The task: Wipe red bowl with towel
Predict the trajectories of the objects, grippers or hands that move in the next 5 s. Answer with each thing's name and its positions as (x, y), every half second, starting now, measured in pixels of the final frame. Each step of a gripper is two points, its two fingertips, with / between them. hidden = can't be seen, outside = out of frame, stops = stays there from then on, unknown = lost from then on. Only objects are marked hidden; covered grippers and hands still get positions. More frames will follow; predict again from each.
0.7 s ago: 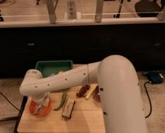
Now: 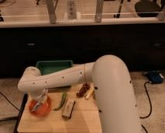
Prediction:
small blue-gray towel: (36, 107) (37, 106) (37, 105) (38, 105) (39, 104) (40, 103) (40, 102) (41, 102) (40, 102) (35, 102) (31, 105)
robot's right gripper: (42, 104)/(41, 103) (43, 102)/(42, 102) (44, 101)/(43, 101) (45, 101)/(44, 101) (45, 101)/(44, 100) (46, 100)/(45, 100) (46, 100)/(45, 99) (47, 100)/(46, 99) (46, 99)/(45, 99) (40, 98)/(39, 98) (34, 101)/(33, 101)

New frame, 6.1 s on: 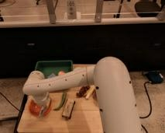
small blue-gray towel: (42, 112) (39, 113) (36, 114) (33, 115) (38, 111) (40, 107) (31, 109) (36, 113) (42, 109) (39, 108) (34, 107)
robot's right gripper: (45, 109)/(44, 109) (45, 102)/(44, 102) (35, 105)/(34, 105) (36, 112)/(35, 112) (47, 110)/(46, 110) (44, 104)/(42, 103) (33, 106)/(32, 107) (38, 110)/(37, 110) (47, 108)/(46, 108) (38, 104)/(37, 104) (38, 104)/(37, 104)

